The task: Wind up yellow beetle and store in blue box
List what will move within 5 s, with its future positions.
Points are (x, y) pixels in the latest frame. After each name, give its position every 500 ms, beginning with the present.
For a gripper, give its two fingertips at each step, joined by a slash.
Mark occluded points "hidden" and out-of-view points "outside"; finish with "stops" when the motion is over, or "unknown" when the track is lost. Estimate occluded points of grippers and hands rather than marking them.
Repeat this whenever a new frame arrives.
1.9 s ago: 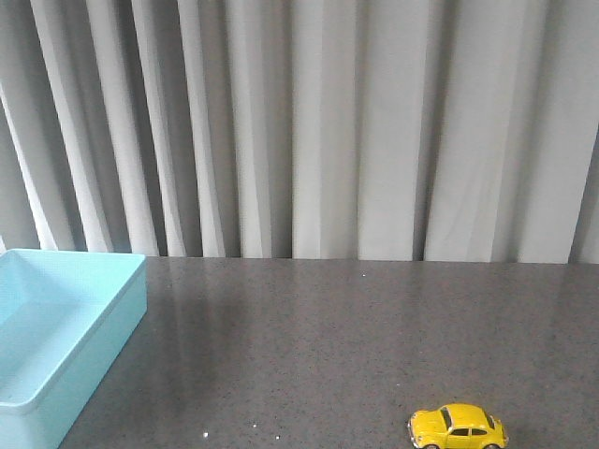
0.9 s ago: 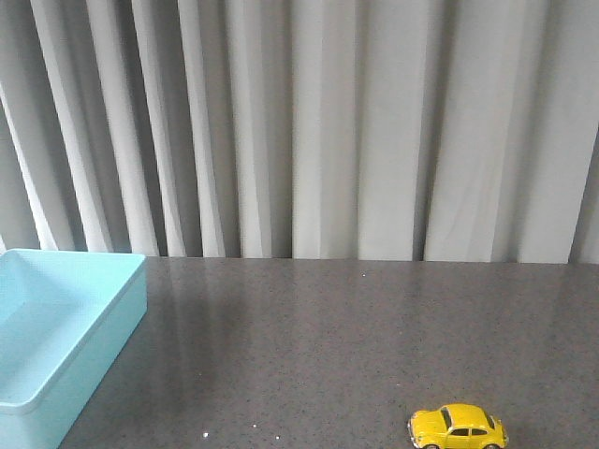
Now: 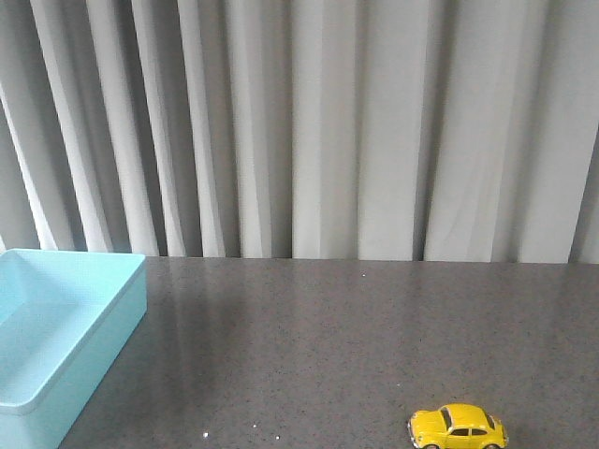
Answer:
yellow toy beetle car: (458, 428) (458, 428) (458, 428) (458, 428) (458, 428) (458, 428) (458, 428) (458, 428) (457, 429) (469, 427) (562, 425)
right gripper: outside outside outside outside outside (561, 398)/(564, 418) (503, 409)/(524, 419) (452, 419)/(501, 422) (443, 427)/(503, 431) (456, 427)/(516, 435) (552, 423)/(597, 432)

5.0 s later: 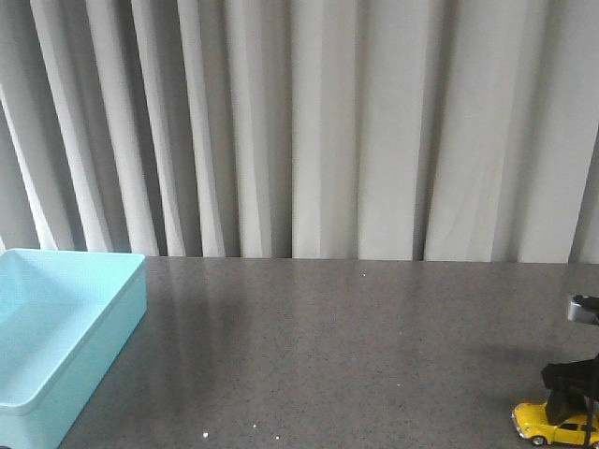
yellow toy beetle car: (563, 425) (521, 422) (432, 419) (312, 415) (192, 411) (146, 410) (146, 410) (146, 410) (146, 410) (141, 412) (142, 405)
left gripper: outside outside outside outside (66, 427)/(45, 447) (108, 419)/(81, 443) (153, 405)/(129, 432) (155, 397)/(148, 427) (151, 404)/(148, 435) (144, 410)/(144, 437) (143, 402)/(145, 427)
right gripper: (552, 424)/(597, 433) (560, 388)/(597, 396) outside outside outside outside outside outside outside outside outside

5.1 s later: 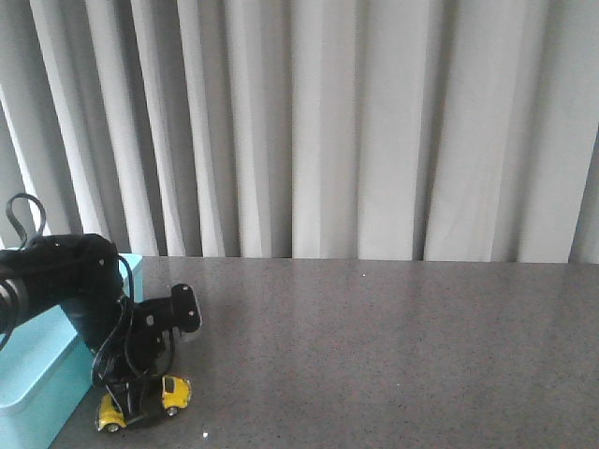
yellow toy beetle car: (143, 403) (116, 286) (2, 316) (6, 358) (23, 365) stops
left gripper: (143, 400)/(146, 425) (123, 284)/(132, 300) (0, 304)/(18, 312) (2, 343)/(29, 351) (9, 346)/(36, 354) (10, 334)/(44, 340) (11, 321)/(53, 327) (28, 338)/(62, 351) (72, 403)/(69, 432) (67, 407)/(63, 439) (54, 400)/(63, 436)

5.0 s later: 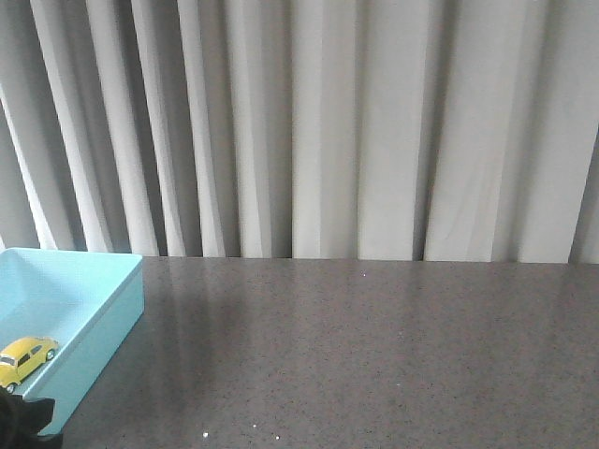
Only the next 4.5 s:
left gripper: (54, 400)/(63, 436) (42, 399)/(63, 436) (42, 399)/(63, 436) outside outside outside outside outside outside outside

